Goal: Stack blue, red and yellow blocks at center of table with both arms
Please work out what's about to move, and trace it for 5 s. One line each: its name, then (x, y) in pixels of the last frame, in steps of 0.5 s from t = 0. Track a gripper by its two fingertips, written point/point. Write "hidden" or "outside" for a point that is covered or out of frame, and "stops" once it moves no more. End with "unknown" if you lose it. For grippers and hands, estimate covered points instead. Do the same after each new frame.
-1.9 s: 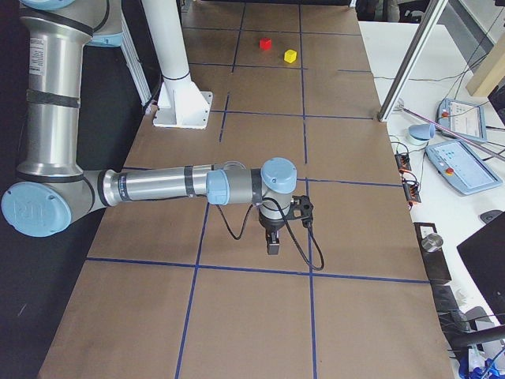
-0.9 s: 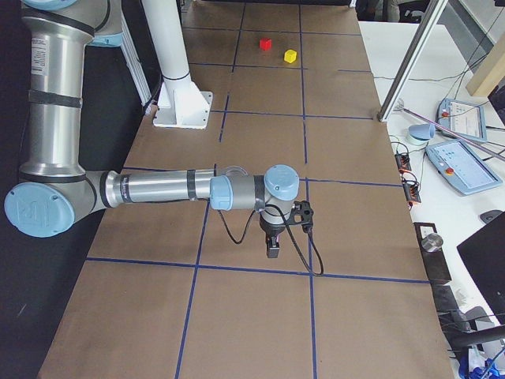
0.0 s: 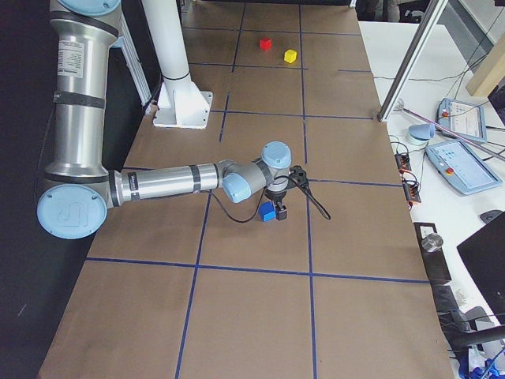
blue block: (267, 212) (267, 212) (267, 213) (267, 213) (271, 175) (276, 134) (275, 122) (274, 115) (272, 111) stops
robot's right gripper: (271, 197)/(279, 217) (264, 196)/(274, 214) (262, 200)/(272, 217) (262, 205)/(271, 221) (275, 180)/(280, 189) (275, 127)/(276, 136) (273, 108)/(271, 116) (273, 106)/(271, 113) (271, 105)/(270, 113) (270, 106)/(269, 113) (271, 102)/(270, 113)

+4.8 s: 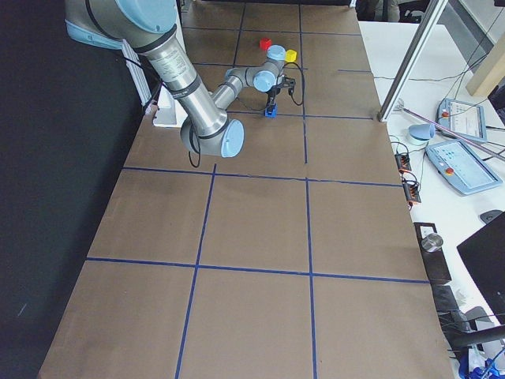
robot's left gripper: outside outside (281, 6)/(275, 11) (274, 20)/(266, 25) (268, 30)/(261, 36) (266, 34)/(259, 40) (265, 38)/(258, 44) (266, 40)/(259, 46) (266, 43)/(261, 47) (268, 43)/(264, 46) (273, 42)/(271, 47)
robot's right gripper: (270, 104)/(269, 114) (274, 96)/(273, 109) (278, 95)/(277, 110) (280, 94)/(278, 110) (280, 96)/(278, 112) (279, 99)/(277, 115) (278, 100)/(276, 116) (276, 101)/(274, 117) (276, 101)/(274, 117) (277, 99)/(275, 115) (279, 103)/(279, 121)

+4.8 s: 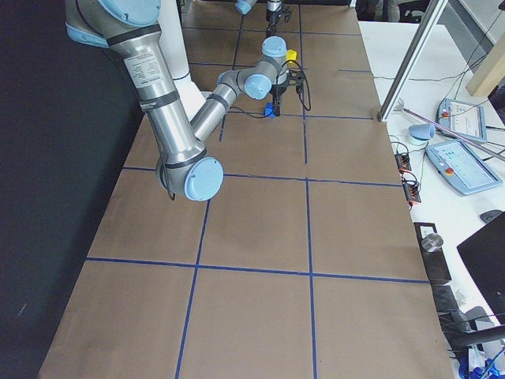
robot's left gripper: (270, 41)/(268, 45) (271, 51)/(269, 55) (270, 76)/(269, 82) (272, 89)/(271, 96) (273, 96)/(271, 103) (270, 98)/(269, 105) (270, 99)/(268, 105) (271, 99)/(269, 105) (270, 99)/(268, 106) (272, 97)/(269, 106) (276, 83)/(273, 93)
robot's right gripper: (279, 99)/(277, 115) (281, 114)/(282, 132) (282, 132)/(283, 150) (281, 134)/(283, 153) stops

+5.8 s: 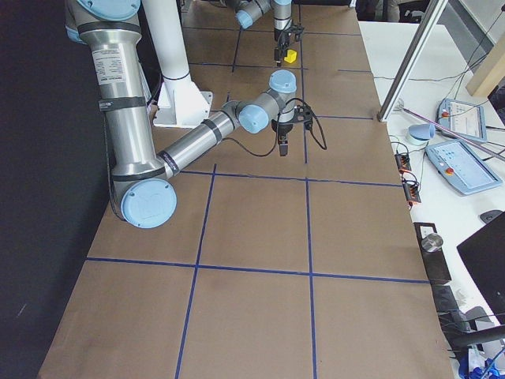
yellow block: (290, 56) (290, 56) (290, 56) (290, 56) (290, 56) (290, 56) (290, 56) (289, 57) (290, 63) (292, 70) hidden
robot's left gripper: (286, 52)/(280, 61) (290, 44)/(282, 52) (291, 46)/(283, 54) (292, 45)/(285, 54) (294, 49)/(287, 57) (294, 52)/(287, 59) (293, 53)/(286, 60) (291, 56)/(286, 60) (295, 61)/(292, 64) (291, 74)/(290, 78) (283, 82)/(282, 87)

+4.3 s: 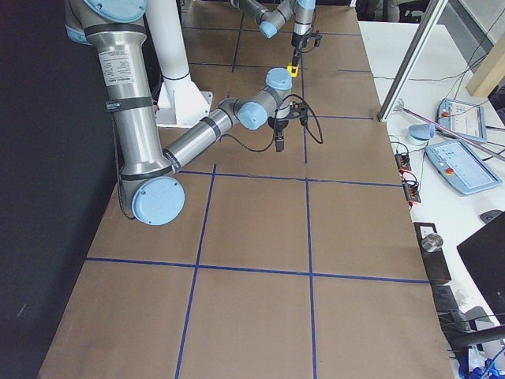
robot's left gripper: (293, 69)/(292, 73) (287, 78)/(286, 83) (279, 86)/(279, 91) (275, 88)/(275, 94) (273, 90)/(272, 96) stops

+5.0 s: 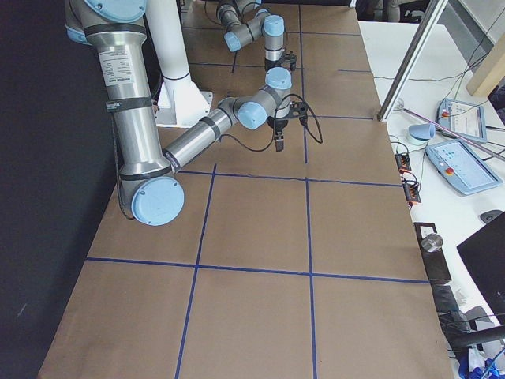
robot's left gripper: (272, 90)/(271, 98) (270, 81)/(269, 91) (271, 59)/(269, 67) (283, 34)/(279, 41) (289, 7)/(284, 14) outside outside outside stops
robot's right gripper: (276, 132)/(279, 150) (276, 132)/(279, 150) (284, 138)/(287, 156) (298, 154)/(303, 174) (306, 181)/(313, 203) (300, 205)/(307, 228) (292, 215)/(300, 240) (288, 219)/(295, 244) (281, 221)/(288, 245) (277, 227)/(282, 252) (277, 230)/(281, 256)

